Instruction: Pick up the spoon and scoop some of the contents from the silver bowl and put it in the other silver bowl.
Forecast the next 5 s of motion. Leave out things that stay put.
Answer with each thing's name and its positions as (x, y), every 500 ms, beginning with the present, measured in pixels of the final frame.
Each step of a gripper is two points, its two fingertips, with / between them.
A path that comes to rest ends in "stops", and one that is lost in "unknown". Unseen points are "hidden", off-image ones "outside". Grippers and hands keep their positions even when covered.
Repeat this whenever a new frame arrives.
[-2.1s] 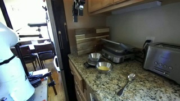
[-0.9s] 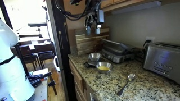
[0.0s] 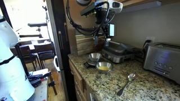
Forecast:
metal spoon: (126, 84) (126, 84) (126, 84) (126, 84) (126, 84) (126, 84) (126, 84) (127, 84) (127, 85) (125, 79) (119, 71)
black two-finger gripper: (96, 44)/(107, 46) (110, 58)/(125, 63) (113, 63)/(127, 69) (115, 68)/(129, 75) (118, 73)/(132, 82) (120, 77)/(135, 85) (122, 80)/(135, 86) (127, 83)/(132, 85) (127, 83)/(130, 84) (125, 78)/(128, 79) (119, 71)/(122, 72)

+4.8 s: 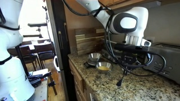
metal spoon: (123, 75) (112, 65) (101, 63) (101, 63) (102, 62) (105, 58) (108, 56) (109, 59) (111, 61) (112, 63) (111, 64)
black two-finger gripper: (124, 74)/(127, 75) (112, 66)/(115, 66) (102, 65)/(103, 65) (101, 64)/(103, 64) (102, 64)/(103, 64) (104, 60)/(106, 60) (105, 59)/(107, 59) (107, 62)/(109, 61) (108, 64)/(110, 63) (109, 66)/(111, 66) (109, 67)/(110, 66)

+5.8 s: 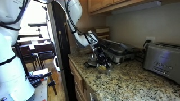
metal spoon: (111, 65) (110, 67) (109, 68) (108, 67) (108, 63) (105, 58) (102, 55) (102, 54) stops
black two-finger gripper: (107, 68)/(109, 67) (107, 69)/(109, 68) (107, 69)/(108, 69) (106, 67)/(108, 67) (106, 63)/(108, 63) (103, 58)/(105, 58) (101, 55)/(103, 54) (100, 55)/(102, 54) (100, 54)/(101, 54) (100, 54)/(102, 53) (100, 53)/(101, 52)

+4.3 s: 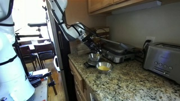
metal spoon: (102, 54) (101, 53) (101, 52) (100, 50) (98, 53) (98, 54) (101, 54) (107, 55) (113, 64) (120, 73) (120, 79)
black two-finger gripper: (100, 54)/(102, 53) (100, 53)/(102, 52) (100, 51)/(101, 50) (99, 49)/(101, 48) (97, 53)/(98, 52) (97, 54)/(98, 54) (100, 53)/(102, 53) (107, 54)/(109, 54) (114, 62)/(116, 63) (121, 71)/(123, 72) (122, 77)/(124, 78)

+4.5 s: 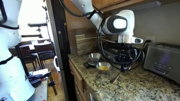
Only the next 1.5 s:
metal spoon: (120, 74) (120, 79) (120, 85) (120, 85)
black two-finger gripper: (121, 72)/(124, 72) (122, 77)/(124, 78) (122, 83)/(124, 84) (119, 73)/(128, 76)

